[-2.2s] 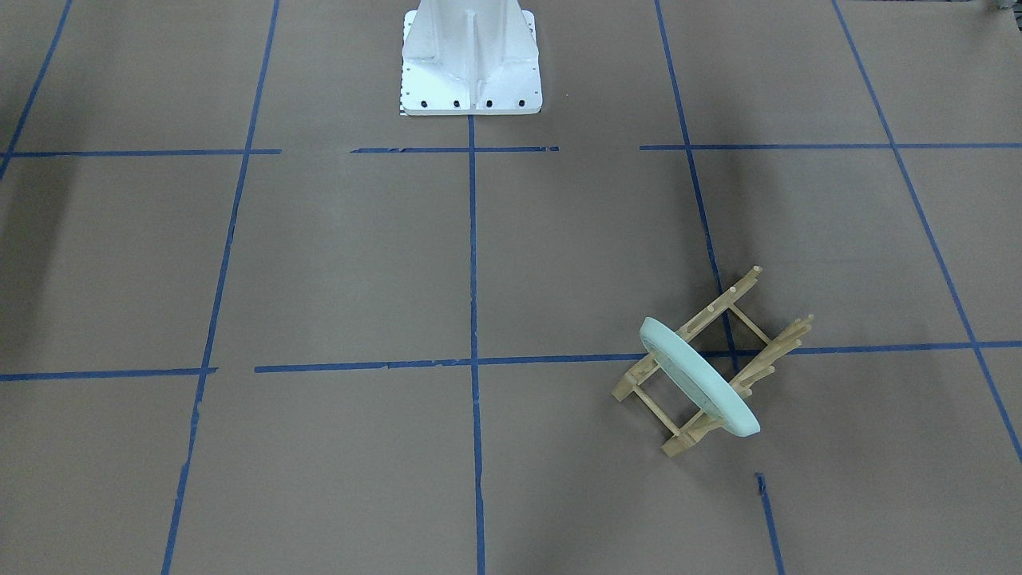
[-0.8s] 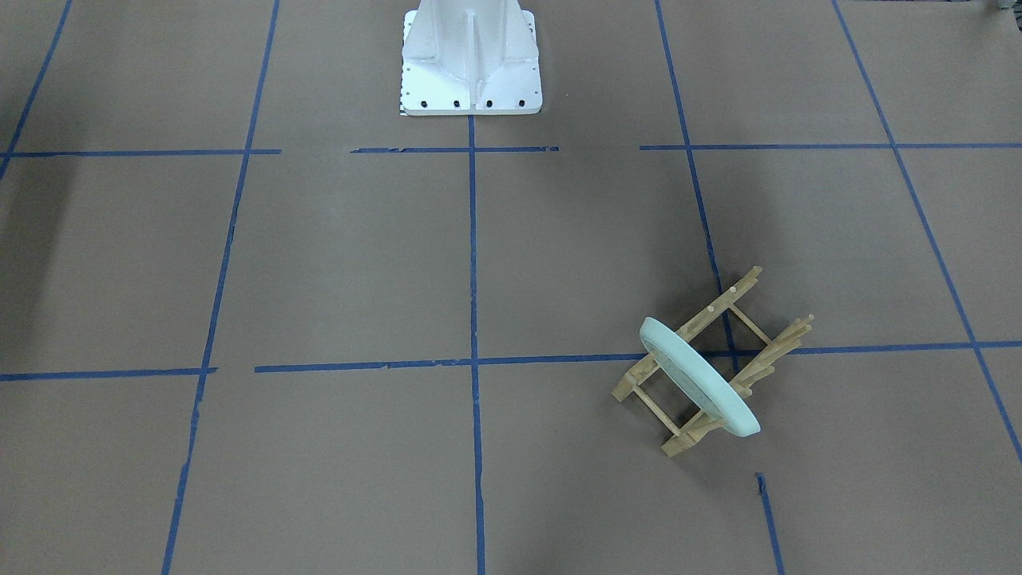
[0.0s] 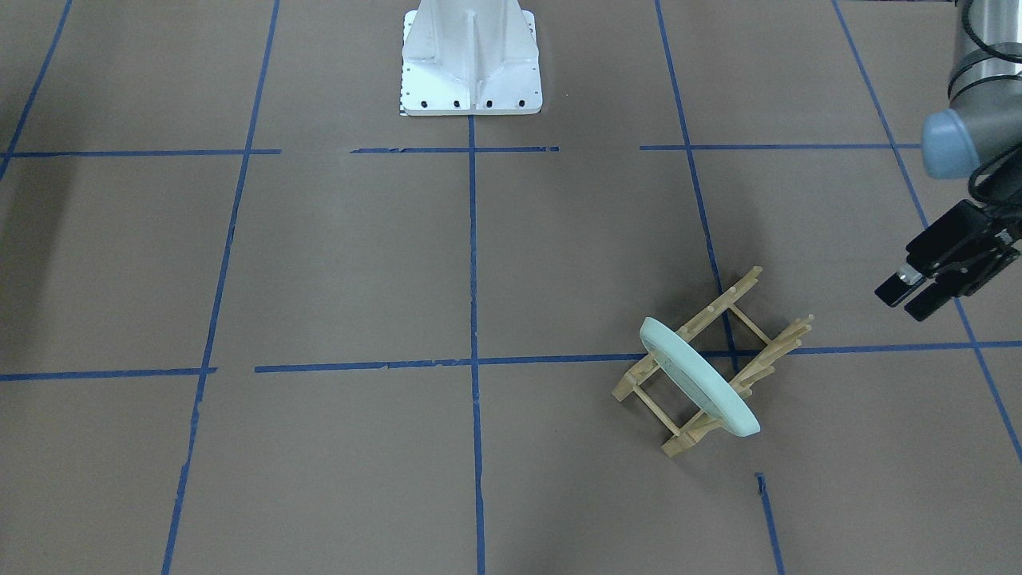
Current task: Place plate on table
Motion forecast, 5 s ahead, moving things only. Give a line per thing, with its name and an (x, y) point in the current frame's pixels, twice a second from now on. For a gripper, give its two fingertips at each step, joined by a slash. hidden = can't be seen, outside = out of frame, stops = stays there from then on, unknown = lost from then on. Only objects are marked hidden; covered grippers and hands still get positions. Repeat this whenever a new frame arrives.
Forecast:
pale green plate: (699, 377) (699, 377) (699, 377) (699, 377) (699, 377) (702, 367) (704, 355) (704, 297) (704, 238) (704, 179) (645, 195)
robot's left gripper: (915, 316)/(886, 301) (789, 338)/(775, 334) (724, 359)/(706, 361) (703, 372)/(691, 375) (695, 374)/(687, 375) (690, 369)/(689, 369) (702, 341)/(702, 341) (740, 320)/(740, 319) (777, 241)/(777, 240) (692, 149)/(691, 148) (572, 169)/(571, 168)

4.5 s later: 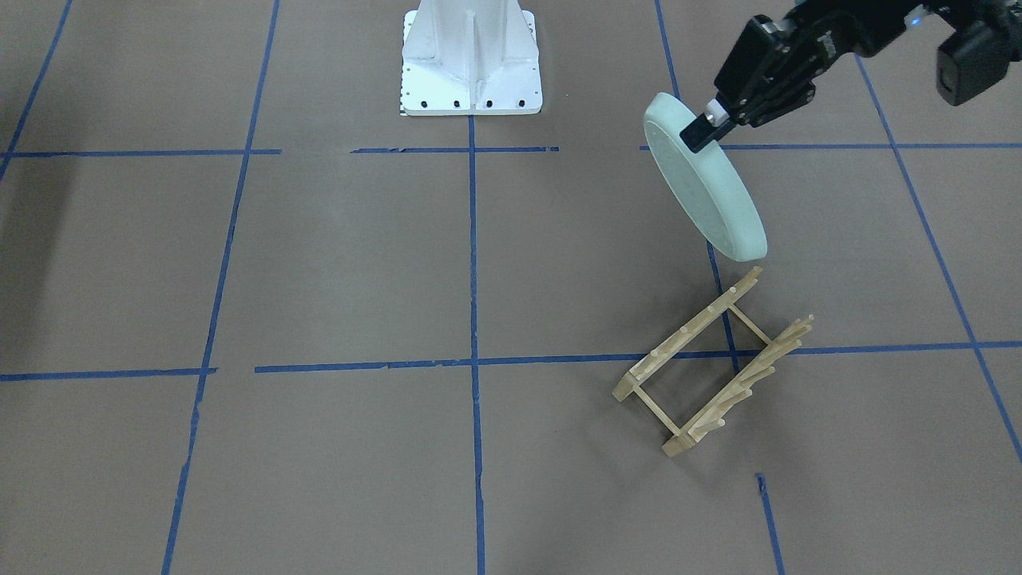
pale green plate: (704, 177) (643, 196) (589, 213) (602, 223) (611, 233) (602, 243) stops
robot's left gripper: (688, 148)/(687, 147) (569, 170)/(568, 170) (536, 196)/(534, 196) (559, 214)/(558, 214) (559, 222)/(558, 222) (562, 219)/(537, 216) (606, 216)/(540, 202) (771, 251)/(692, 222) (953, 301)/(871, 269) outside outside

